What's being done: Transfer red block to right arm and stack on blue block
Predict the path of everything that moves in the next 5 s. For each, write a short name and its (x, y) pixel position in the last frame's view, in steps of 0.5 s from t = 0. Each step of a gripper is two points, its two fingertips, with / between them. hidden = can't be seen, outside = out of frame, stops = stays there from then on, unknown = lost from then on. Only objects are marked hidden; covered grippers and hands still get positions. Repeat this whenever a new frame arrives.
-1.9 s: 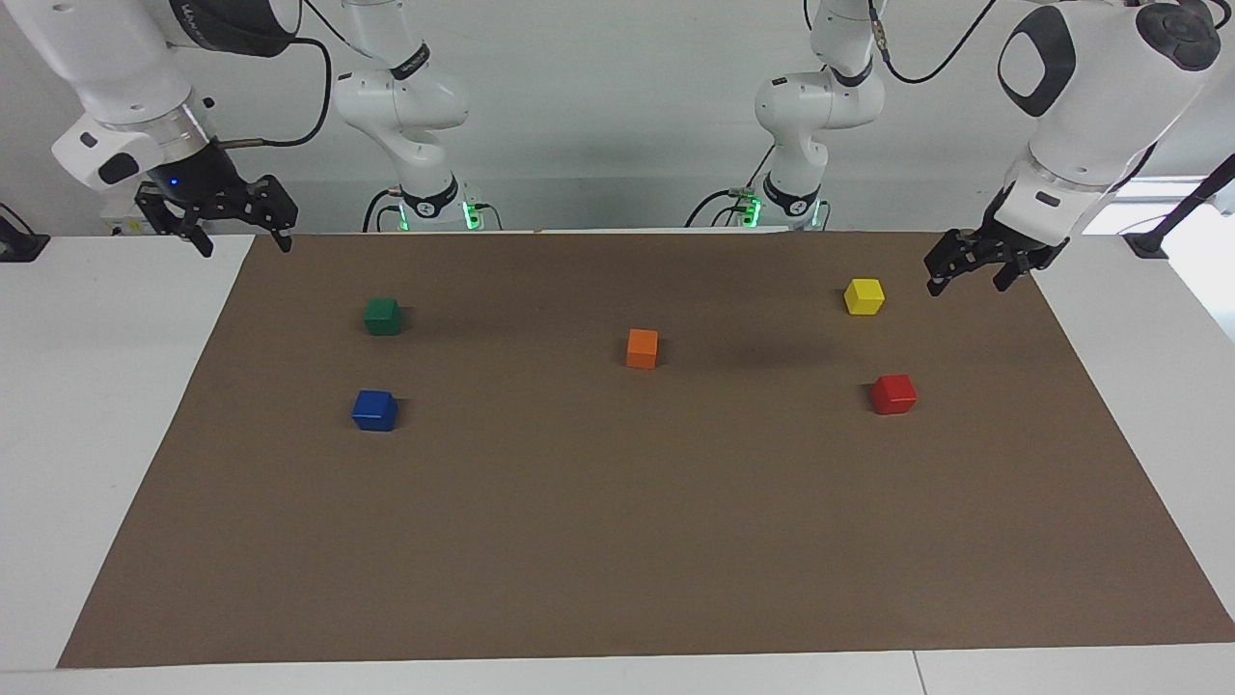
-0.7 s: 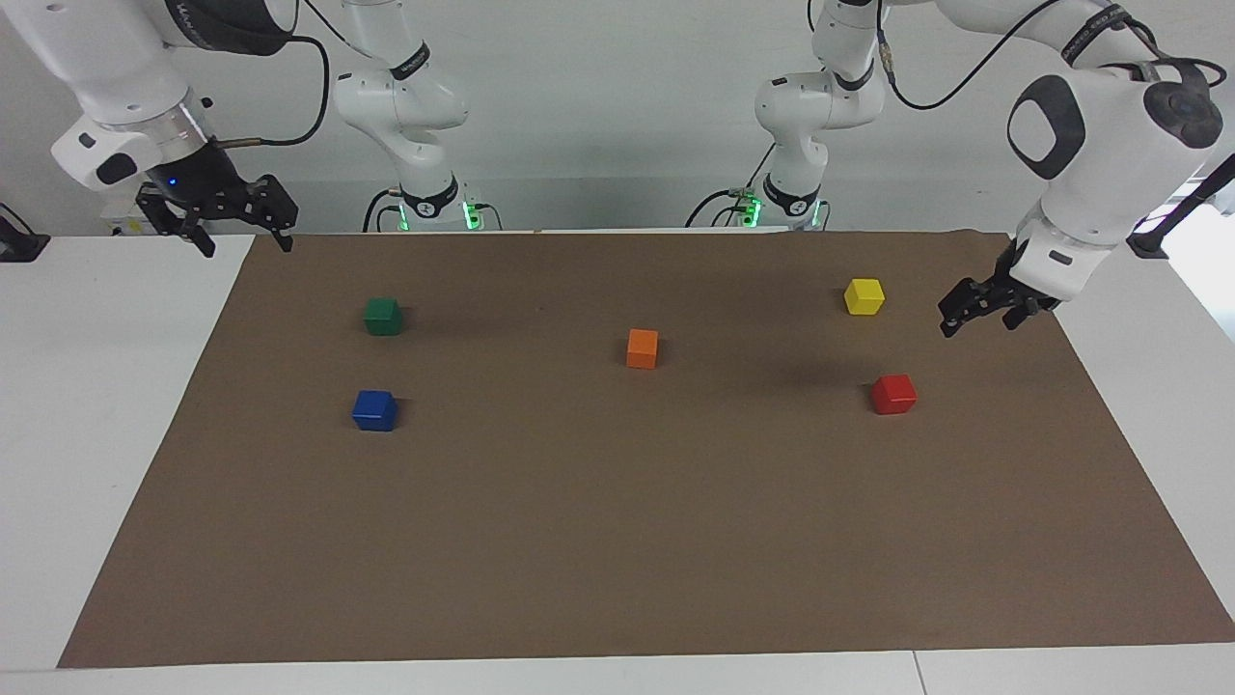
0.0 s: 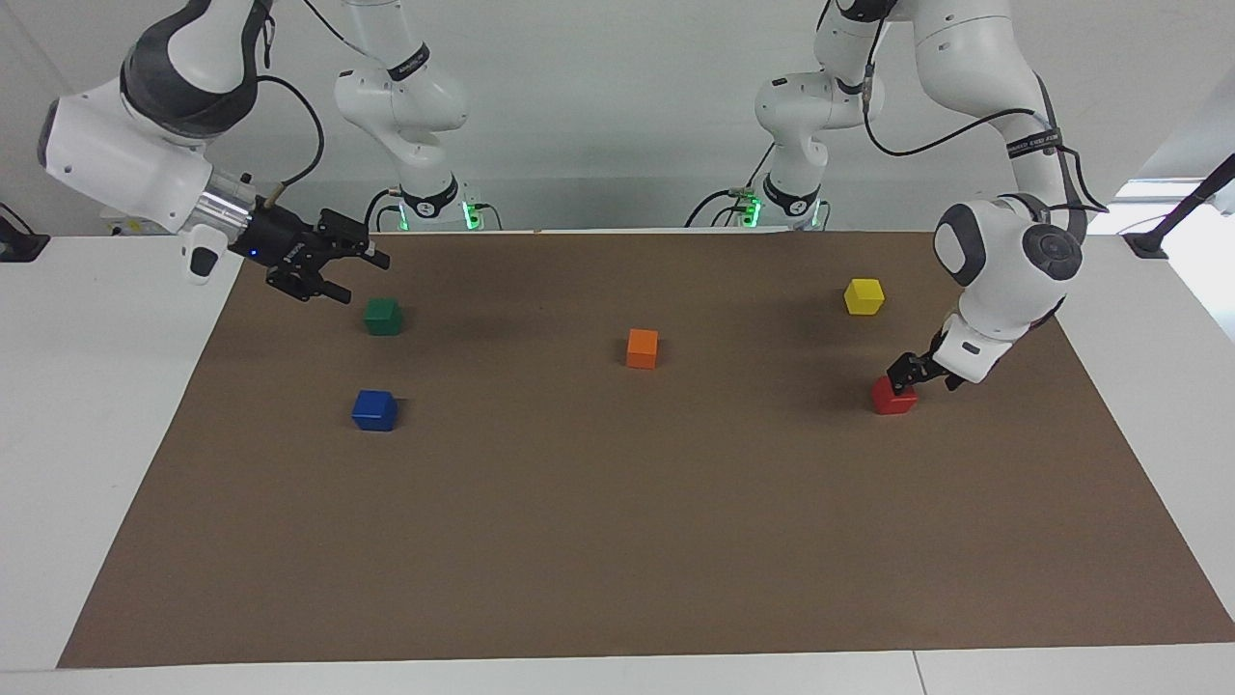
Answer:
red block: (893, 394) (893, 394) (893, 395) (857, 342) (758, 263) (697, 239) (679, 238) (673, 234) stops
robot's left gripper: (899, 393)/(949, 387) (875, 397)/(924, 393) (882, 399)/(910, 396) (858, 359)/(879, 346) (743, 258)/(752, 238) (699, 263)/(695, 235) (677, 253)/(673, 224) (675, 251)/(671, 223) (676, 251)/(672, 223) (676, 248)/(672, 219) (708, 249)/(698, 204)
robot's right gripper: (351, 297)/(387, 265) (421, 308)/(426, 266) (477, 294)/(448, 254) (530, 283)/(495, 245) (583, 290)/(553, 254) (602, 285)/(571, 249) (646, 271)/(612, 239) (682, 253)/(644, 221) (695, 242)/(656, 210) (696, 230)/(672, 210) (695, 231)/(670, 211)

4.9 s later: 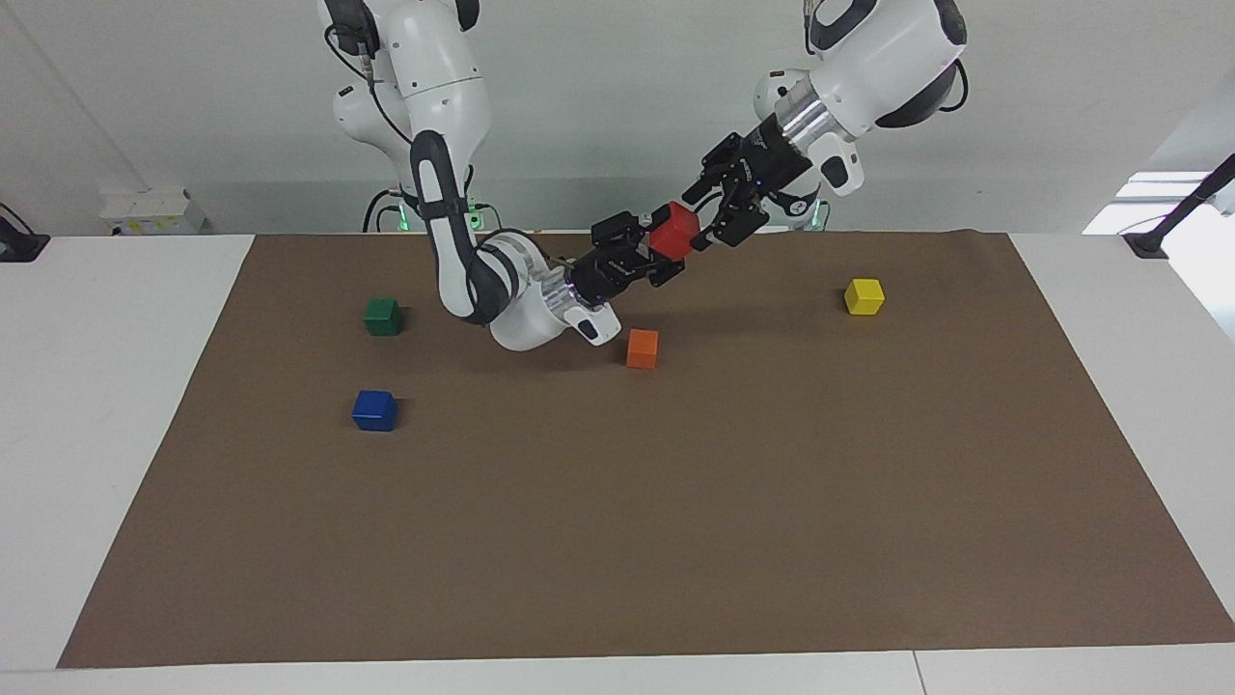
red block: (673, 230) (673, 228) (657, 236) (628, 250) (552, 286) (447, 327) (392, 361) (359, 390) (365, 404) stops
robot's left gripper: (694, 246)/(686, 205) (832, 273)/(833, 238) (912, 287)/(963, 268) (928, 313)/(988, 304) (911, 288)/(970, 280) (907, 291)/(966, 284) (914, 307)/(976, 302) (906, 304)/(968, 299) (910, 297)/(973, 293) (898, 288)/(961, 285) (889, 284)/(952, 281)
robot's right gripper: (695, 231)/(671, 210) (695, 229)/(670, 208) (685, 243)/(669, 218) (647, 248)/(650, 219) (562, 292)/(585, 269) (437, 332)/(472, 322) (362, 350)/(399, 350) (344, 393)/(378, 398) (352, 403)/(386, 409) (346, 399)/(387, 408) (325, 393)/(382, 403)

